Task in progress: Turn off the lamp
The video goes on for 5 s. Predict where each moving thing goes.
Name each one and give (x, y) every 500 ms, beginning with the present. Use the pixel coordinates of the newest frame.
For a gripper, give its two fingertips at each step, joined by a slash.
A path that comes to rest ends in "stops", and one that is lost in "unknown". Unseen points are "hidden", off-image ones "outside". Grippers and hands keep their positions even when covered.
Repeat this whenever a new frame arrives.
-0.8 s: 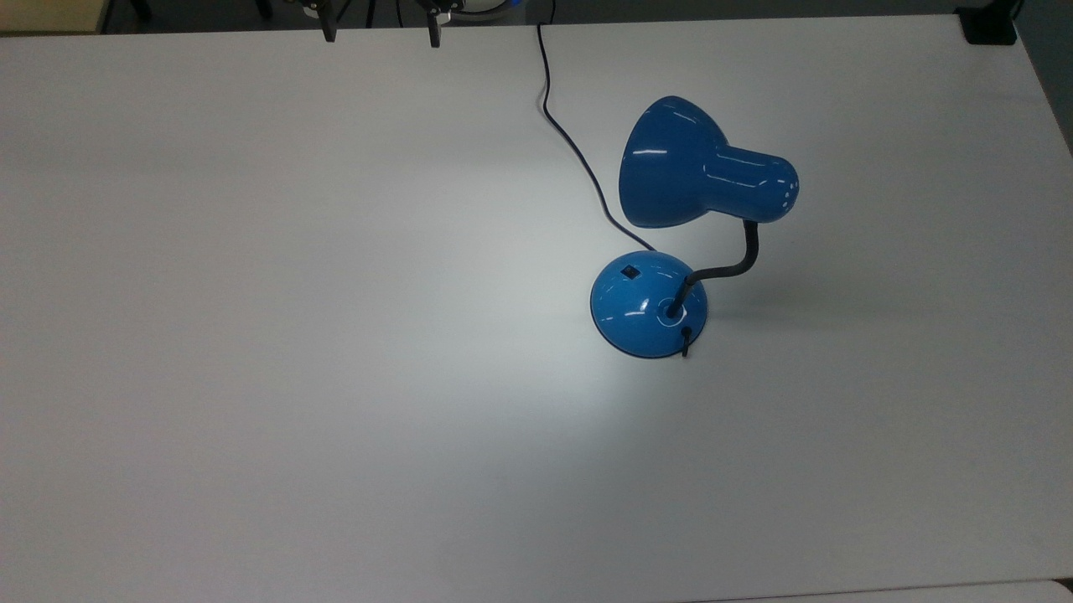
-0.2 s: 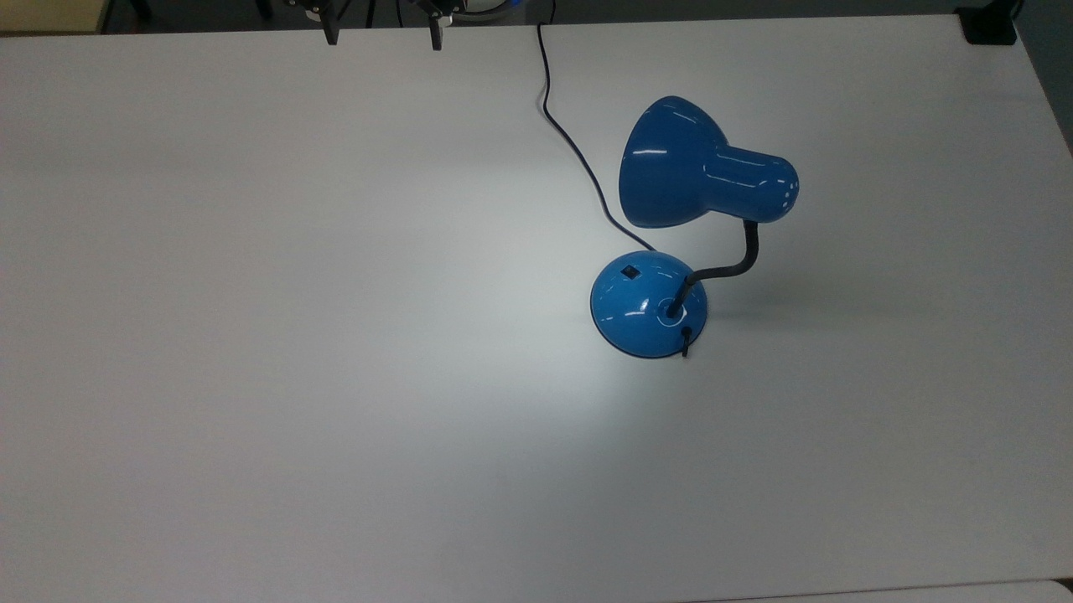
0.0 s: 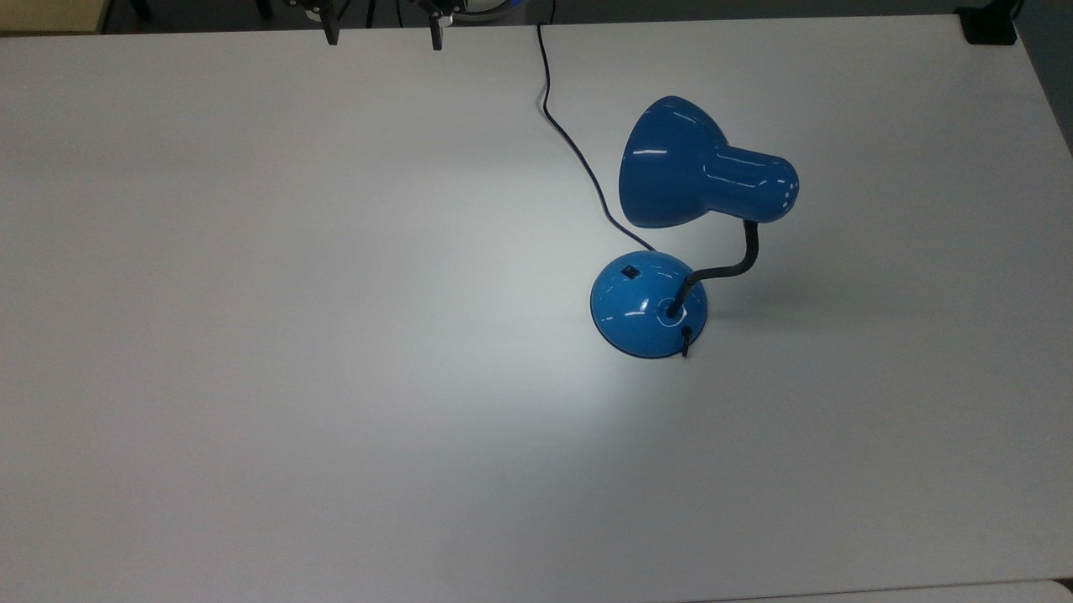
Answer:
gripper: (346, 47)/(434, 51) (385, 82)/(469, 64) (473, 122)/(511, 110) (562, 210)/(563, 210) (597, 244)/(598, 244) (619, 262)/(620, 262) (628, 270)/(629, 270) (633, 279)/(634, 279) stops

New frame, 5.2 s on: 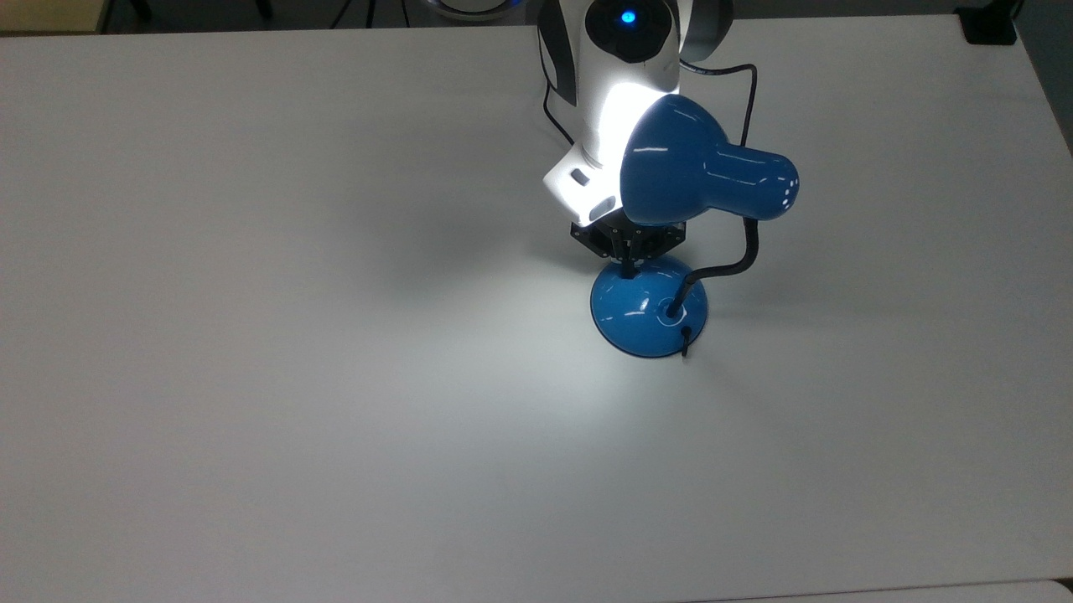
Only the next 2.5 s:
gripper: (633, 278)/(633, 278) (623, 275)/(623, 275) (598, 256)/(599, 256) (498, 149)/(535, 150) (380, 42)/(466, 46) (324, 30)/(412, 36)

